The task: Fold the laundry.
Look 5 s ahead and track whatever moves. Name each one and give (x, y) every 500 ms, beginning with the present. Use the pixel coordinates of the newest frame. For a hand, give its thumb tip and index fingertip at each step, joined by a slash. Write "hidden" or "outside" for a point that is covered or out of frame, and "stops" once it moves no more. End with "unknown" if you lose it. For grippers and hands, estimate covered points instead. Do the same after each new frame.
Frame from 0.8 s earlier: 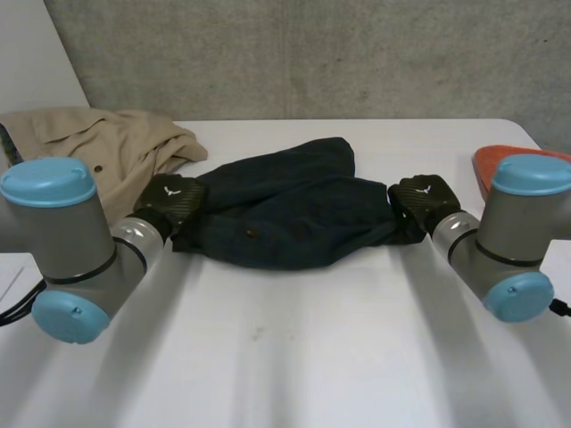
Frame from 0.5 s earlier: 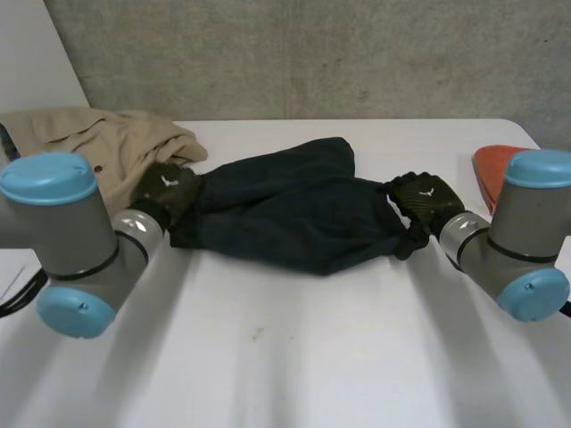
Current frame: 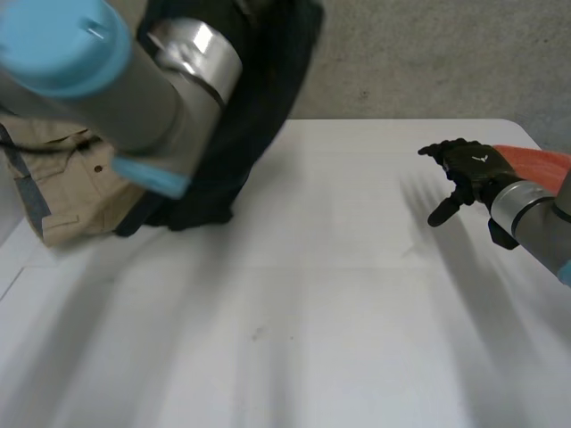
dark navy shorts: (220, 103) (234, 161) (247, 219) (261, 243) (271, 257) (269, 261) (304, 227) (337, 238) (309, 203) (267, 154) (249, 127)
left robot hand: (266, 22)/(272, 4) (225, 143)/(237, 122) (184, 263)/(202, 240) (184, 251)/(201, 219) (189, 229)/(206, 183) (180, 307)/(207, 245) (153, 175)/(171, 151) (213, 283)/(233, 224) outside outside outside
right robot hand: (432, 223)/(419, 152) (407, 236)/(391, 186) (382, 249)/(363, 219) (374, 230)/(355, 192) (380, 218)/(357, 167) (410, 272)/(377, 226) (418, 167)/(405, 144) (408, 161)/(393, 151) (423, 136)/(408, 125) (446, 98)/(432, 82) outside

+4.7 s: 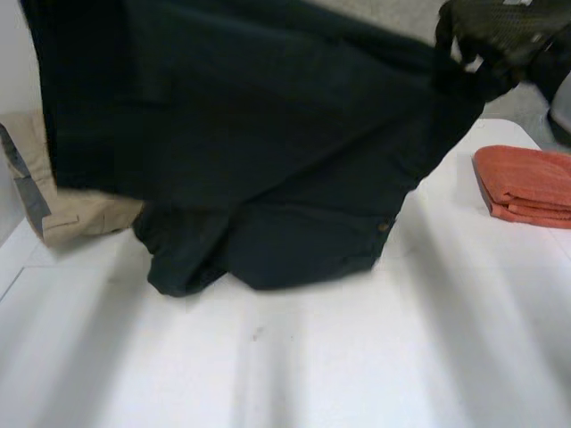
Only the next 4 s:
dark navy shorts: (250, 134) (248, 122) (246, 110) (261, 133) (300, 207) (323, 252) stops
left robot hand: outside outside outside outside outside (220, 188)/(231, 115) (280, 375)/(310, 321) (220, 349)/(244, 285) (212, 366)/(245, 321)
right robot hand: (455, 83)/(442, 64) outside outside outside outside (414, 175)/(404, 105) (458, 300)/(426, 251) (438, 323)/(405, 279) (434, 291)/(416, 265)

